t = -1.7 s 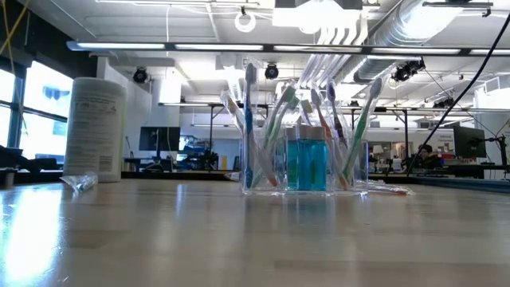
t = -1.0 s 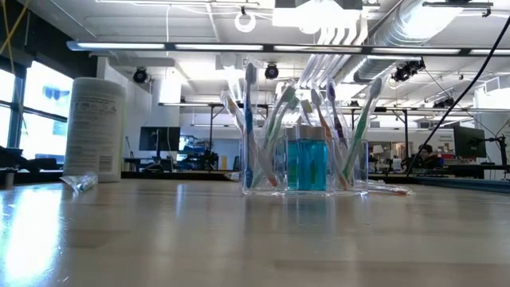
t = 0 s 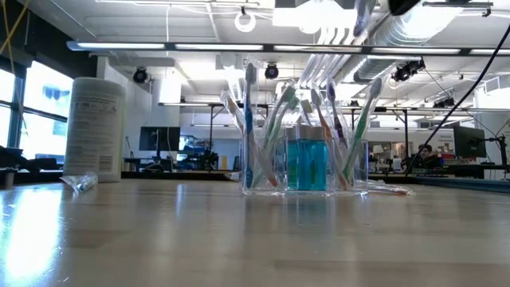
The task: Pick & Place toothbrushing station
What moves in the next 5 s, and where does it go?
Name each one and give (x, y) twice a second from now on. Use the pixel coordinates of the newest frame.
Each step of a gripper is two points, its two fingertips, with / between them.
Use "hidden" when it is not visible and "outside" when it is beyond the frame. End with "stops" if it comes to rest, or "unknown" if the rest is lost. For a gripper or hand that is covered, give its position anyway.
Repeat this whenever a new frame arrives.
wrapped purple toothbrush: (364, 10) (361, 34) (358, 59) (344, 100) (335, 128) (338, 126) (345, 125) (352, 125) stops
robot's left gripper: outside outside outside outside outside outside outside outside outside (84, 71)/(101, 76) (90, 113)/(106, 125)
robot's right gripper: outside (384, 32)/(384, 33) (347, 67)/(347, 67) (336, 104)/(336, 104) (324, 135)/(324, 135) (322, 135)/(326, 139) (324, 96)/(328, 103) (349, 12)/(345, 24) outside outside/(455, 5) outside/(478, 62)

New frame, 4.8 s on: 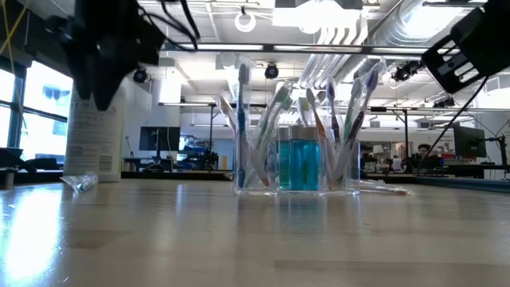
wrapped blue toothbrush: (80, 183) (80, 183) (80, 183) (84, 183) (90, 183) (100, 183) (112, 171) (138, 112) (165, 52) (214, 38) (262, 58)
robot's left gripper: (85, 95)/(102, 106) (88, 143)/(106, 155) (76, 165)/(99, 175) (80, 181)/(105, 188) (81, 180)/(105, 187) (102, 186)/(103, 186) (111, 177)/(111, 177) (147, 73)/(148, 73) outside (201, 72)/(201, 72) (270, 38)/(271, 37)
robot's right gripper: outside/(465, 45) outside/(477, 60) outside/(476, 53) outside/(475, 54) outside/(475, 54) outside/(476, 54) outside/(476, 57) outside/(476, 57) outside/(475, 59) (503, 33)/(458, 58) (504, 34)/(458, 59)

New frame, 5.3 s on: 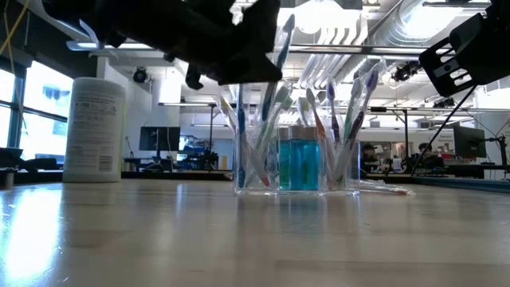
wrapped blue toothbrush: (276, 73) (273, 84) (246, 109) (251, 113) (258, 118) (269, 121) (276, 122) (276, 122) (275, 120) (272, 114) (268, 111)
robot's left gripper: (277, 75)/(278, 75) (271, 93)/(271, 93) (245, 116)/(246, 115) (250, 122)/(252, 122) (252, 127)/(256, 126) (252, 130)/(265, 124) (264, 93)/(277, 89) (294, 84)/(309, 85) (293, 94)/(308, 94) (298, 97)/(299, 97) (290, 80)/(290, 80)
robot's right gripper: (505, 36)/(459, 61) (505, 38)/(460, 63) (505, 38)/(460, 64) (503, 37)/(459, 62) (504, 38)/(459, 64) (504, 39)/(459, 64) (504, 40)/(459, 65) (504, 39)/(459, 64) (504, 42)/(460, 66) (504, 42)/(460, 67) (506, 48)/(462, 72)

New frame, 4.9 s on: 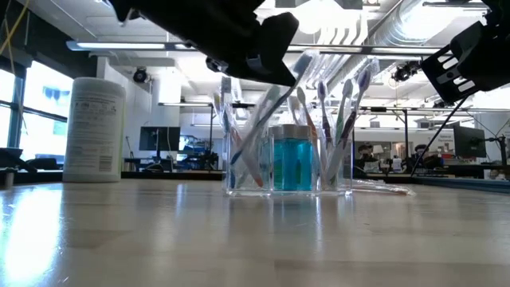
wrapped blue toothbrush: (270, 109) (262, 116) (254, 123) (252, 125) (261, 128) (267, 130) stops
robot's left gripper: (291, 83)/(291, 83) (279, 89)/(279, 89) (259, 96)/(259, 96) (263, 93)/(264, 93) (260, 92)/(269, 90) (258, 91)/(271, 88) (258, 68)/(270, 61) (254, 56)/(265, 47) outside outside outside
robot's right gripper: (506, 48)/(462, 72) (506, 48)/(462, 72) (506, 47)/(462, 72) (506, 47)/(462, 72) (508, 47)/(464, 72) outside/(474, 73) outside/(478, 82) outside/(488, 179) (392, 177)/(394, 176) (380, 177)/(384, 176) (372, 191)/(376, 188)

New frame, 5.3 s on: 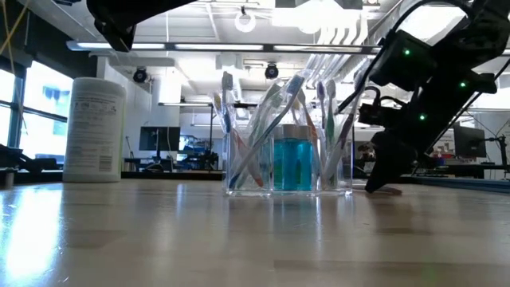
wrapped orange toothbrush: (371, 188) (371, 187) (369, 164) (367, 154) (370, 145) (383, 113) (395, 84) hidden hidden hidden hidden
robot's right gripper: (371, 197)/(375, 195) (371, 194)/(372, 194) (363, 160)/(363, 160) (367, 158)/(367, 158) (370, 157)/(370, 157) (388, 122)/(389, 122) (391, 52)/(391, 53) outside outside outside outside

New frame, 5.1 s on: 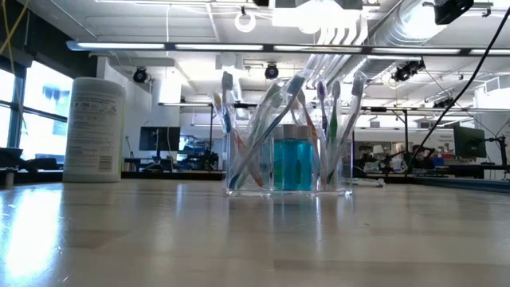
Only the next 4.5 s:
wrapped orange toothbrush: hidden (442, 3) (442, 6) (438, 2) (446, 3) (303, 18) (267, 52) (251, 56) (241, 64) (247, 120)
robot's left gripper: outside outside outside outside outside outside (273, 36)/(274, 36) (259, 41)/(260, 41) (248, 56)/(249, 56) (254, 108)/(255, 108)
robot's right gripper: outside outside outside outside/(394, 1) outside/(400, 16) outside/(408, 14) outside/(408, 15) (420, 12)/(404, 37) (418, 14)/(401, 40) (419, 16)/(401, 41)

